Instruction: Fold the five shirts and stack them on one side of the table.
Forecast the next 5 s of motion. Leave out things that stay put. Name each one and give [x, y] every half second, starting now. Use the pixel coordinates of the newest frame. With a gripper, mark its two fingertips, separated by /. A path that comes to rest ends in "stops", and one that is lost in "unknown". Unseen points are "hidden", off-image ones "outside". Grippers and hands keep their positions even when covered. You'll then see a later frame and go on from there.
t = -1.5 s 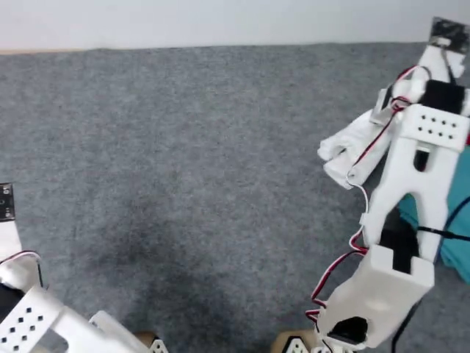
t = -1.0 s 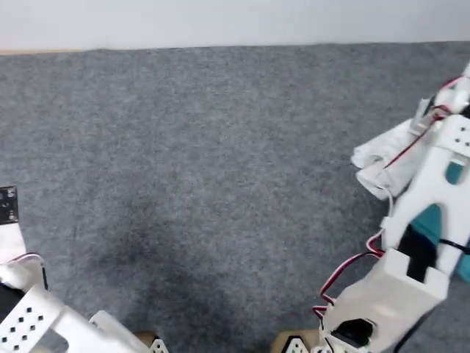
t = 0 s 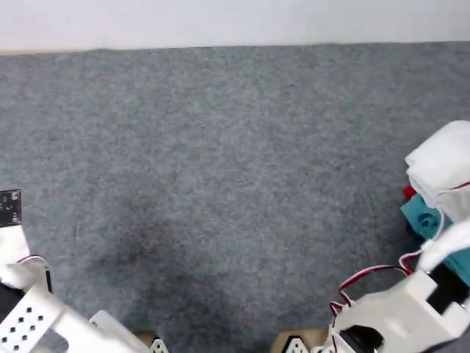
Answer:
white folded shirt: [456, 173] [453, 165] [449, 158] [455, 173] [462, 193] [458, 194] [456, 196] [450, 202] [443, 210] [444, 211] [447, 212]

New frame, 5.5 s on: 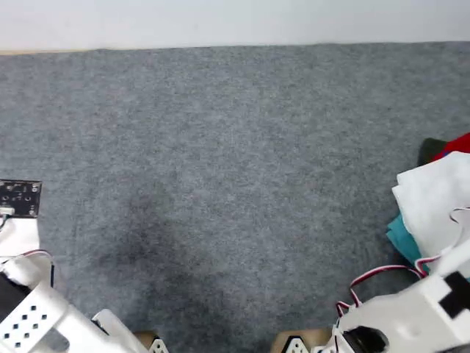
white folded shirt: [448, 213] [448, 213] [444, 213] [441, 213] [438, 213] stops
left gripper: outside outside outside outside outside outside [39, 227]/[47, 226] [66, 225]/[73, 224] [116, 223]/[122, 221] [142, 228]/[147, 226] [144, 233]/[149, 232]
right gripper: outside outside outside outside outside [417, 178]/[426, 181] [385, 204]/[393, 206] [359, 222]/[365, 222] [334, 238]/[340, 238] [316, 250]/[322, 250] [316, 255]/[322, 255]

